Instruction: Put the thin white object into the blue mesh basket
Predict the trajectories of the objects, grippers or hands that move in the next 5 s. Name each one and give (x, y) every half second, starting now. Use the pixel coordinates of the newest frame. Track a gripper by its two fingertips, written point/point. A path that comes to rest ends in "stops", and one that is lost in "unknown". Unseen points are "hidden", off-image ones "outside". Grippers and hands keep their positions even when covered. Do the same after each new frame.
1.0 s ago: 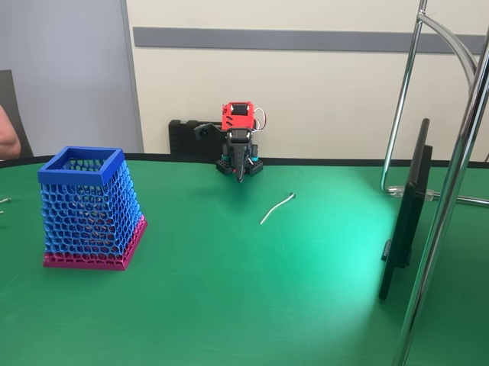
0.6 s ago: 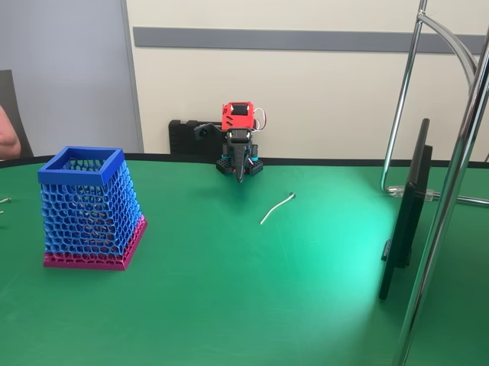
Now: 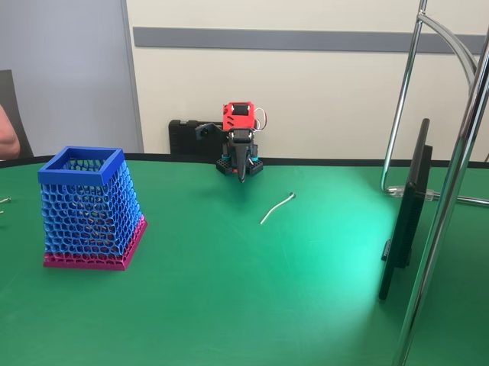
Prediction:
thin white stem with small cap: (277, 207) (277, 207) (277, 207) (277, 207) (277, 207) (277, 207) (277, 207) (277, 207) (282, 203) (264, 183) (201, 150)
gripper: (242, 183)/(242, 183) (242, 181)/(242, 181) (250, 176)/(250, 176) (263, 182)/(266, 182) (272, 189)/(280, 191) (280, 191)/(290, 193) (284, 194)/(293, 197) (282, 196)/(290, 199) (285, 198)/(286, 198) (307, 183)/(308, 183) (239, 145)/(239, 145)

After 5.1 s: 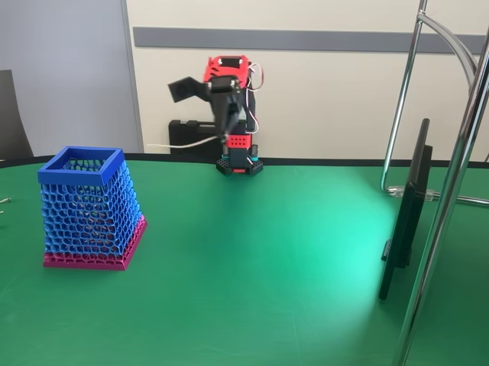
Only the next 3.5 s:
thin white stem with small cap: (189, 143) (124, 145) (92, 153) (93, 188) (95, 223) stops
gripper: (225, 142)/(224, 141) (140, 133)/(140, 133) (85, 140)/(85, 139) (57, 148)/(42, 133) (115, 133)/(111, 128) (208, 163)/(208, 163) (232, 181)/(232, 181) (237, 184)/(237, 184)

